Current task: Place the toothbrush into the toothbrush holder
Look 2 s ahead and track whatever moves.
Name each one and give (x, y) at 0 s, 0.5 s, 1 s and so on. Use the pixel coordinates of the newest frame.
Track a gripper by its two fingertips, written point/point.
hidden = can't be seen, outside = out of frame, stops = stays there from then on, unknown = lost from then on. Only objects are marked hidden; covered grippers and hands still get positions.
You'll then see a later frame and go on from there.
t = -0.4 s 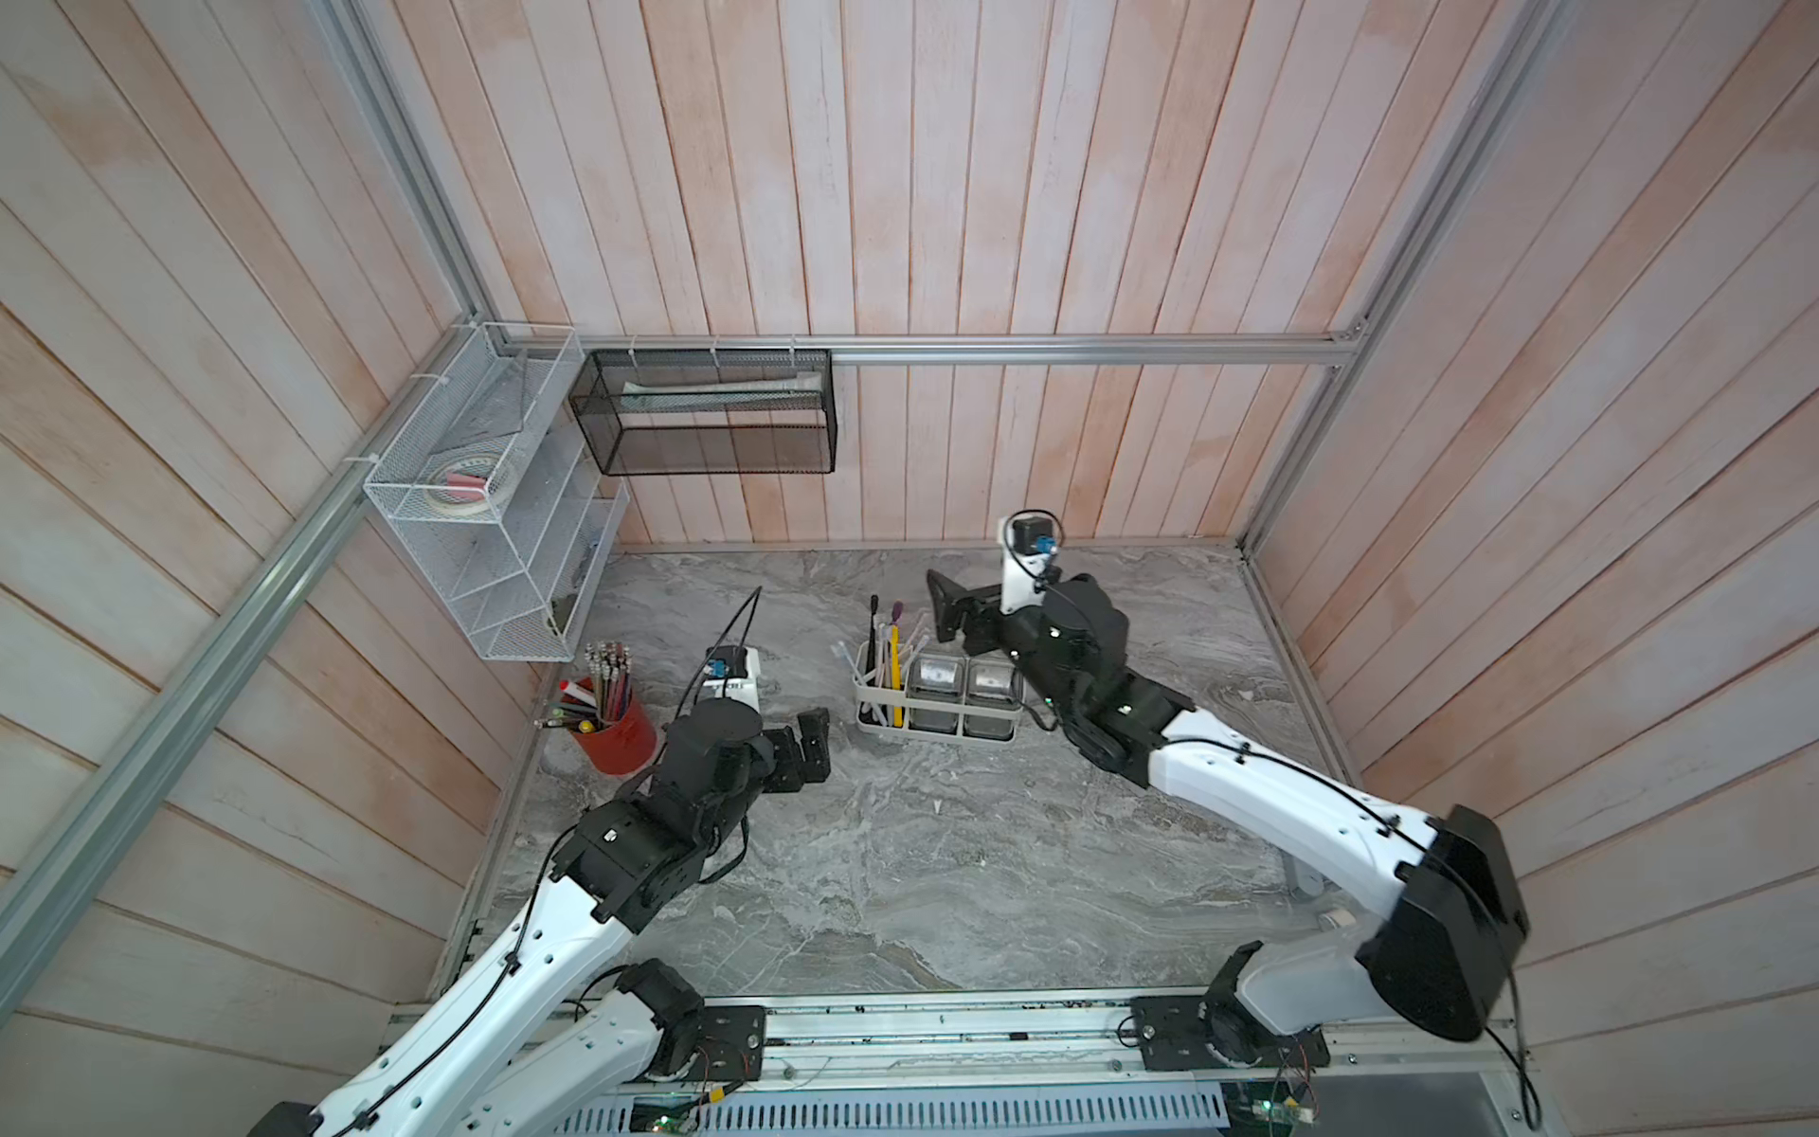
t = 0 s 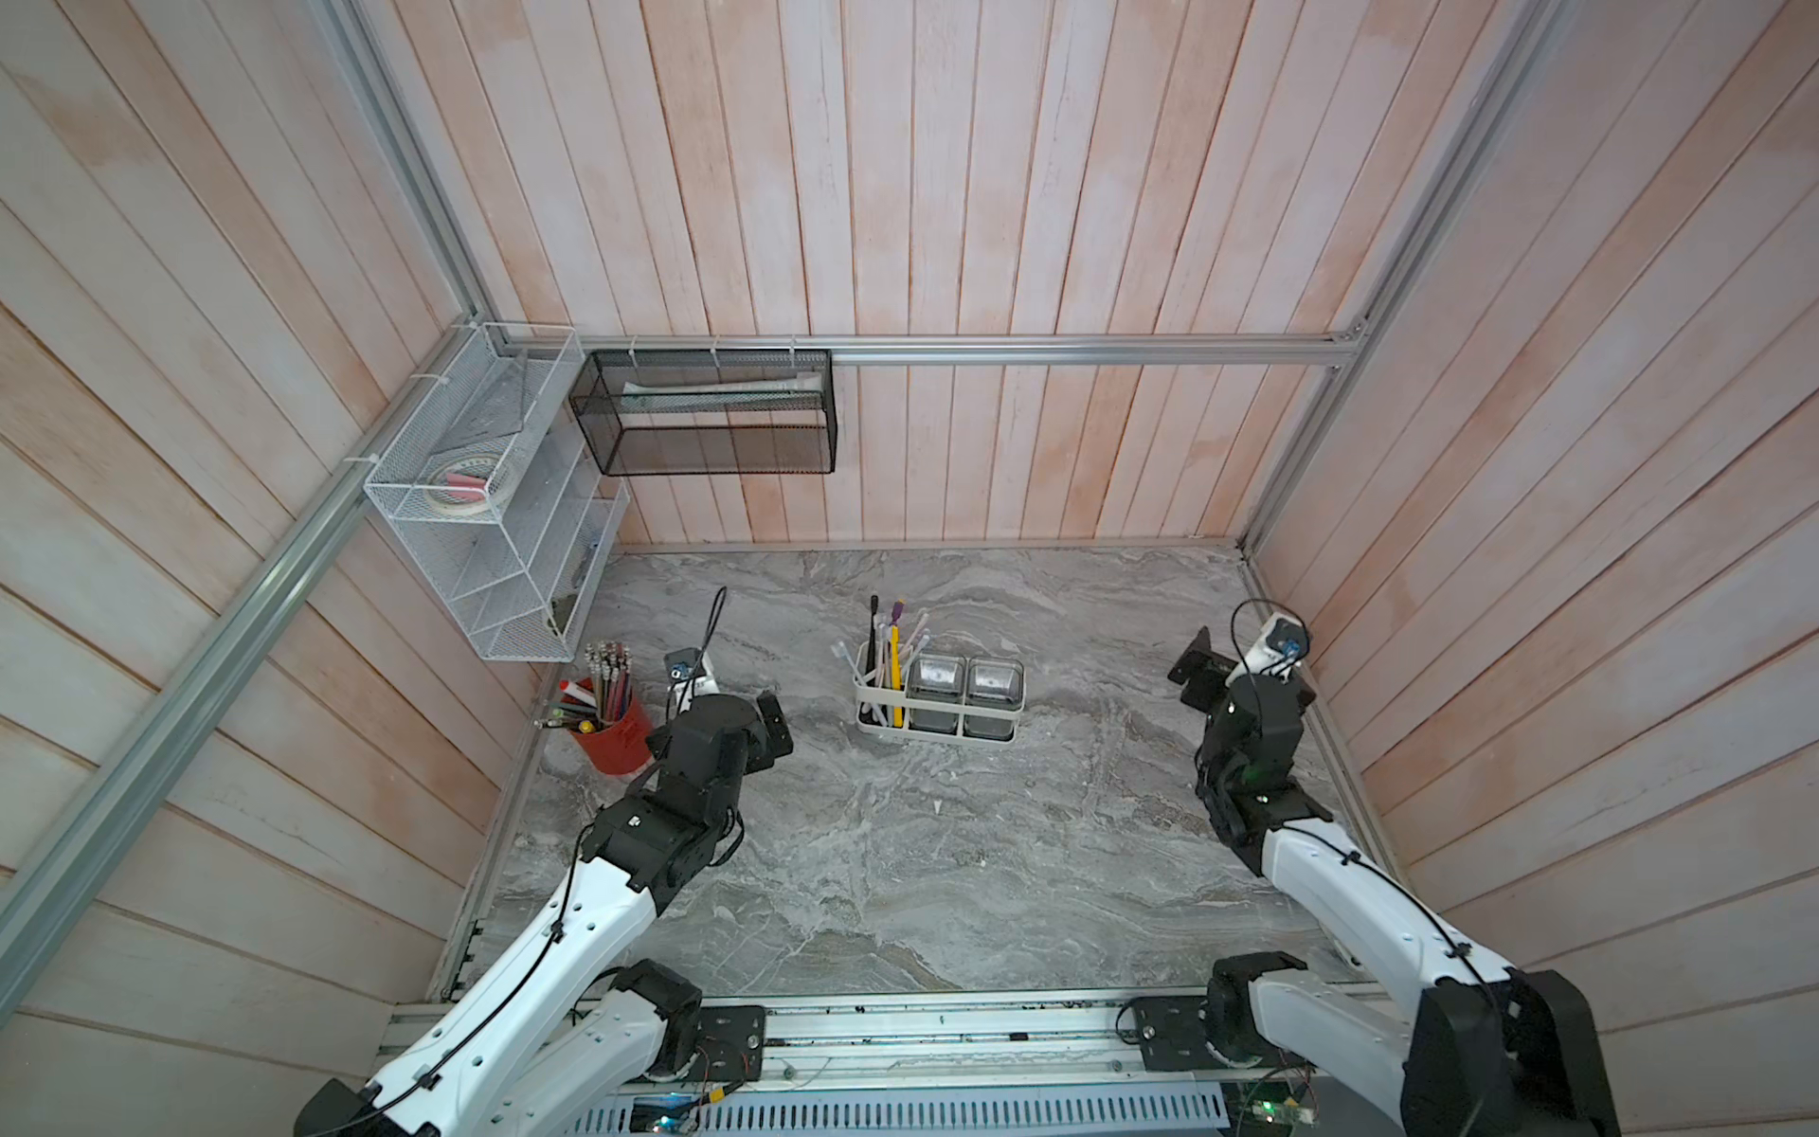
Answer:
robot's left gripper: (692, 718)/(768, 696) (633, 725)/(704, 691) (607, 735)/(678, 701) (645, 707)/(715, 691) (649, 697)/(719, 684)
robot's right gripper: (1203, 631)/(1279, 662) (1207, 692)/(1280, 720) (1182, 686)/(1255, 704) stops

